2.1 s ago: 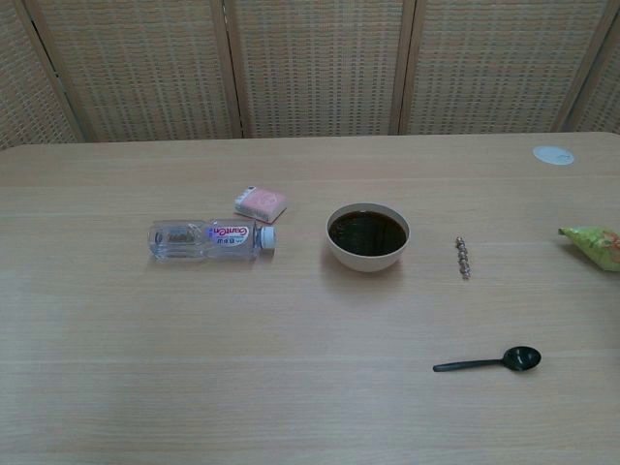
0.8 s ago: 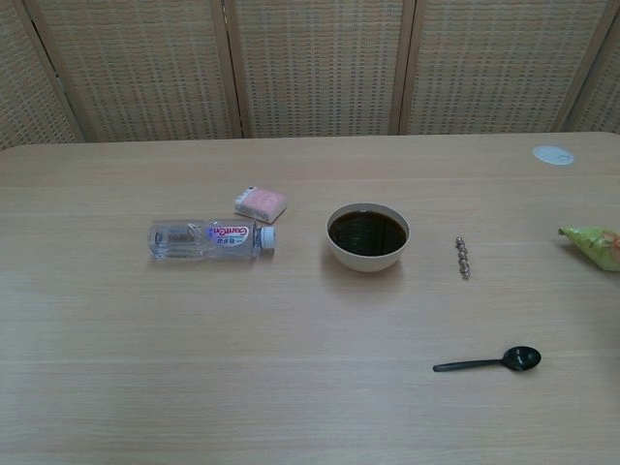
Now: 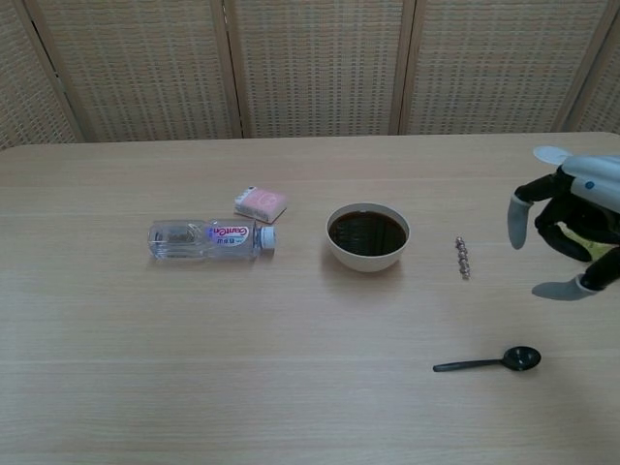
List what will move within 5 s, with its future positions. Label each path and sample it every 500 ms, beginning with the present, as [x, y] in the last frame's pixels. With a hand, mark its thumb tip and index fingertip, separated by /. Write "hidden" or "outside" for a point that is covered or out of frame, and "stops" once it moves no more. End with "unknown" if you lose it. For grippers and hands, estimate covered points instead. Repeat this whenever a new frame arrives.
black plastic spoon: [489, 361] [489, 361] [489, 361] [489, 361] [489, 361] [489, 361] [488, 360] [485, 353] [480, 342] [478, 302] [459, 217]
five-fingered robot hand: [534, 291]/[517, 246] [478, 316]/[471, 293] [468, 337]/[462, 322] [471, 360]/[462, 344] [467, 366]/[458, 351] [462, 371]/[455, 359] [458, 371]/[452, 362] [456, 366]/[451, 361] [457, 357]/[452, 357] [456, 303]/[449, 306] [446, 203]/[436, 210]

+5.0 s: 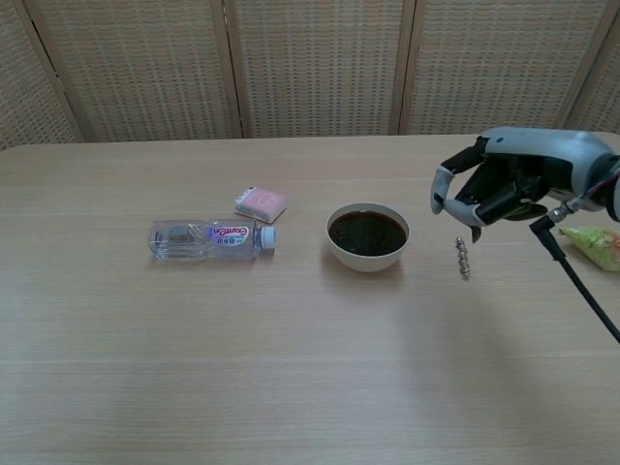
black plastic spoon: [459, 217] [403, 176] [366, 179] [350, 200] [350, 219] [369, 220] [361, 225] [364, 220] [354, 231] [371, 221] [375, 225]
five-fingered robot hand: [446, 203]/[436, 210] [392, 150]/[383, 157] [352, 157]/[344, 163] [333, 183]/[326, 190] [334, 202]/[328, 210] [352, 204]/[347, 212] [344, 208]/[339, 217] [346, 206]/[342, 212] [336, 219]/[332, 226] [355, 207]/[350, 214] [359, 210]/[355, 218]

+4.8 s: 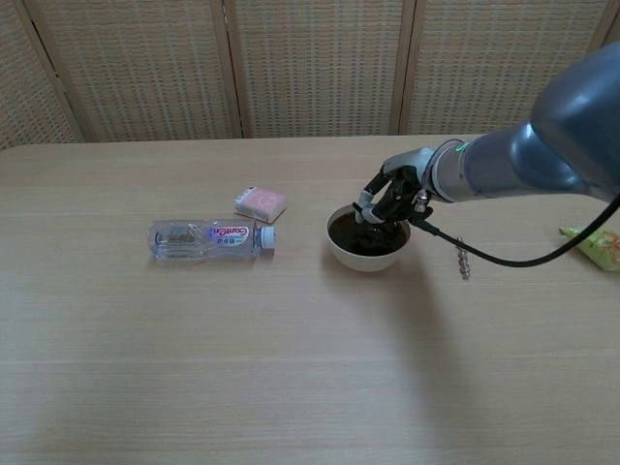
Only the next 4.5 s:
black plastic spoon: [379, 227] [369, 222] [376, 220] [367, 220] [377, 201] [373, 213] [369, 233] [365, 246] stops
five-fingered robot hand: [363, 212]/[359, 220] [353, 207]/[349, 215] [361, 204]/[356, 212] [352, 202]/[345, 211] [362, 181]/[355, 189] [359, 197]/[352, 204] [361, 217]/[359, 212] [371, 216]/[368, 198] [421, 168]/[420, 143] [518, 141]/[519, 104]

